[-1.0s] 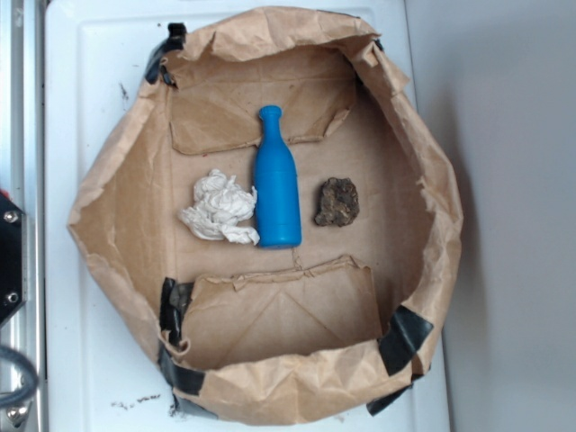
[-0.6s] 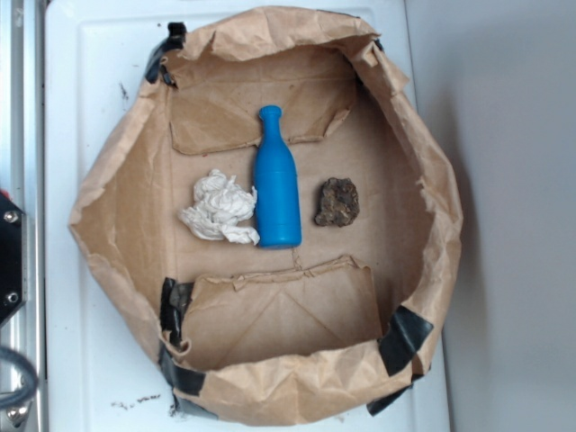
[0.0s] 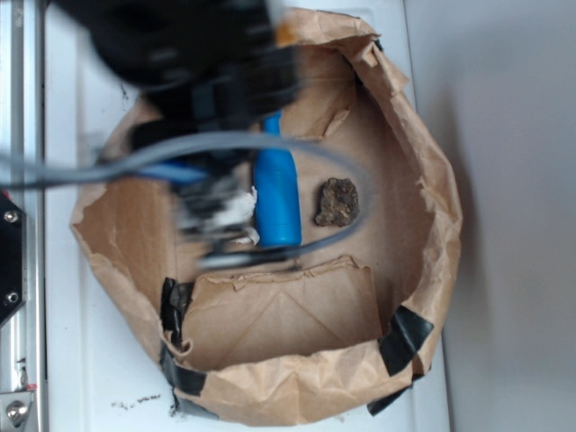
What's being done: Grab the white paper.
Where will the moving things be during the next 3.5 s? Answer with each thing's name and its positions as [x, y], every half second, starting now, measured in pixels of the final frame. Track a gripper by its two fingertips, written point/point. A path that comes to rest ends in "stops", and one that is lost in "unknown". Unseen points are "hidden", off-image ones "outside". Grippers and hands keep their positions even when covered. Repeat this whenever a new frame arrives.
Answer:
crumpled white paper: [220, 208] [220, 208] [220, 208] hidden hidden [220, 208] [212, 198] [209, 188]
black robot gripper: [186, 213]/[243, 200] [252, 204]/[304, 208] [249, 228]/[284, 270] [211, 222]/[236, 277] [208, 207]/[229, 268] [213, 190]/[233, 255] [218, 192]/[233, 228] [213, 182]/[230, 216]

